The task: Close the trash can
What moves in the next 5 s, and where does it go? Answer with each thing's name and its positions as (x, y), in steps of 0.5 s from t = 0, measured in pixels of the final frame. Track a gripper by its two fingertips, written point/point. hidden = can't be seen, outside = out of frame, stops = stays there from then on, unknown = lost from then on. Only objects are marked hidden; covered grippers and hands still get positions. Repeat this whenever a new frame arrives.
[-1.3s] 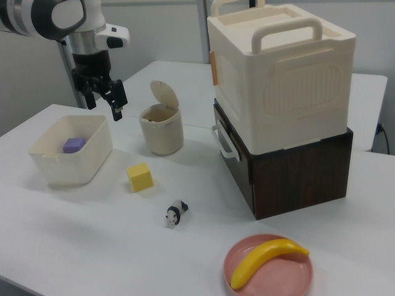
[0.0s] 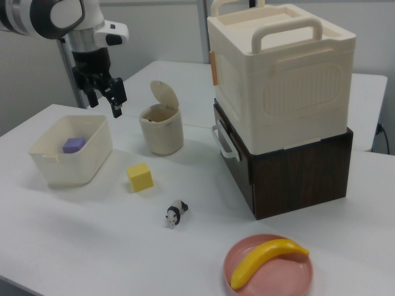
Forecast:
gripper: (118, 115)/(96, 106) (111, 110)/(111, 110) (130, 96)/(129, 96) (146, 67)/(146, 67) (159, 55)/(158, 55) (164, 57)/(164, 57) (165, 62)/(165, 62) (168, 73)/(168, 72) (168, 73)/(168, 73) (168, 75)/(168, 75) (163, 76)/(163, 76)

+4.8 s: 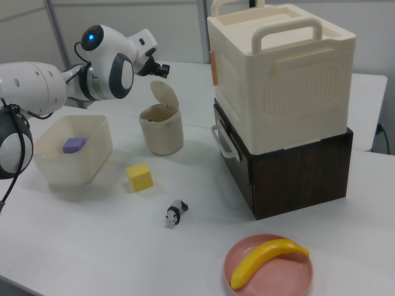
cream trash can lid: (164, 94) (164, 95) (163, 95) (162, 97) (161, 98) (160, 102) (160, 107) (160, 111) stops
gripper: (166, 75)/(166, 75) (163, 76)/(163, 76) (164, 81)/(164, 81) (165, 83)/(165, 83) (164, 88)/(164, 88) (158, 98)/(158, 98) (158, 111)/(158, 111) (160, 114)/(160, 114) (154, 95)/(151, 95) (124, 119)/(103, 119) (100, 114)/(77, 112)

